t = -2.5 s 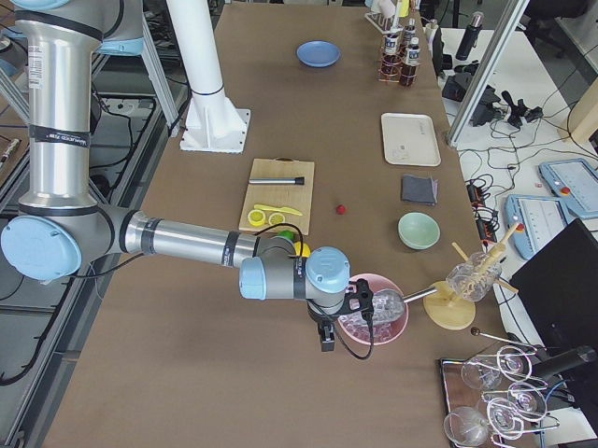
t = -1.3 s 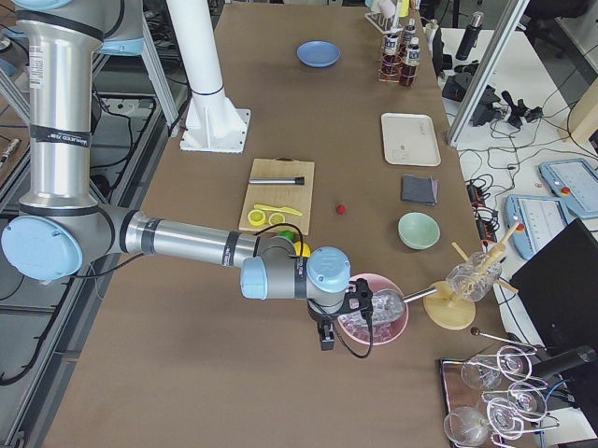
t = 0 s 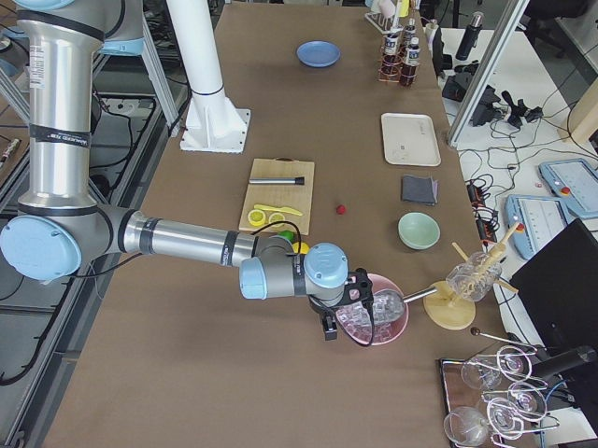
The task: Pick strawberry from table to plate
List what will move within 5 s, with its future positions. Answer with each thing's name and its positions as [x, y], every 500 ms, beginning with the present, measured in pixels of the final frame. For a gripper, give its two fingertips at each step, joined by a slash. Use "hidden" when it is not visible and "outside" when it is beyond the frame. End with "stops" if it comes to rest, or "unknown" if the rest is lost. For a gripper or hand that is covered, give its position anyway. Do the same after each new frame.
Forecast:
blue plate: [318, 54] [318, 54] [318, 54] [318, 54] [318, 54] [320, 56] [332, 64] [343, 72] [344, 96] [341, 123] [340, 126]
robot's left gripper: outside/[336, 4] [339, 8]/[334, 13] [335, 25]/[330, 29] [329, 34]/[325, 38] [326, 41]/[322, 46] [324, 46]/[321, 49] [324, 50]/[323, 50] [340, 59]/[340, 59] [350, 91]/[350, 91] [342, 111]/[342, 111] [339, 113]/[338, 115]
robot's right gripper: [322, 298]/[328, 330] [330, 278]/[336, 309] [332, 266]/[336, 296] [331, 266]/[335, 295] [332, 266]/[336, 295] [332, 267]/[337, 296] [333, 267]/[337, 296] [333, 267]/[338, 296] [334, 266]/[338, 295] [335, 264]/[339, 293] [339, 259]/[342, 288]

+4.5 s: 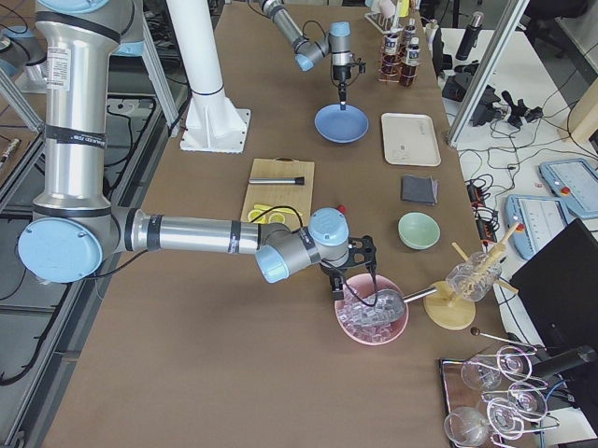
red strawberry: [340, 209] [340, 209] [340, 209] [340, 209] [340, 209] hidden hidden hidden [341, 154] [339, 145] [337, 135]
robot's left gripper: [342, 111]/[342, 111] [339, 113]/[338, 115] [349, 88]/[349, 91] [364, 53]/[362, 57] [367, 28]/[362, 33] [366, 13]/[361, 18] [366, 13]/[361, 18] [366, 10]/[361, 15] [361, 3]/[356, 8] outside/[352, 5] outside/[346, 5]
robot's right gripper: [335, 264]/[339, 293] [338, 259]/[342, 288] [358, 228]/[358, 253] [360, 202]/[357, 223] [351, 200]/[347, 218] [344, 202]/[341, 219] [341, 205]/[340, 213] [344, 184]/[343, 191] [340, 150]/[338, 155] [338, 127]/[335, 132] [337, 126]/[335, 130]

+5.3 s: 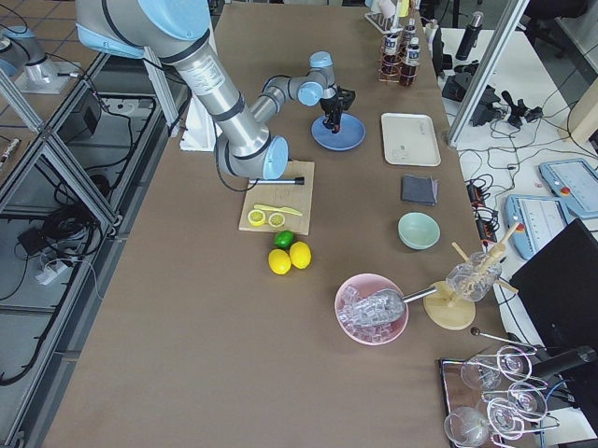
robot's right gripper: [337, 128]/[334, 133] [338, 128]/[334, 136] [350, 115]/[344, 129] [365, 131]/[361, 146] [364, 176]/[365, 197] [344, 245]/[345, 271] [330, 289]/[332, 320] [327, 299]/[328, 330] stops

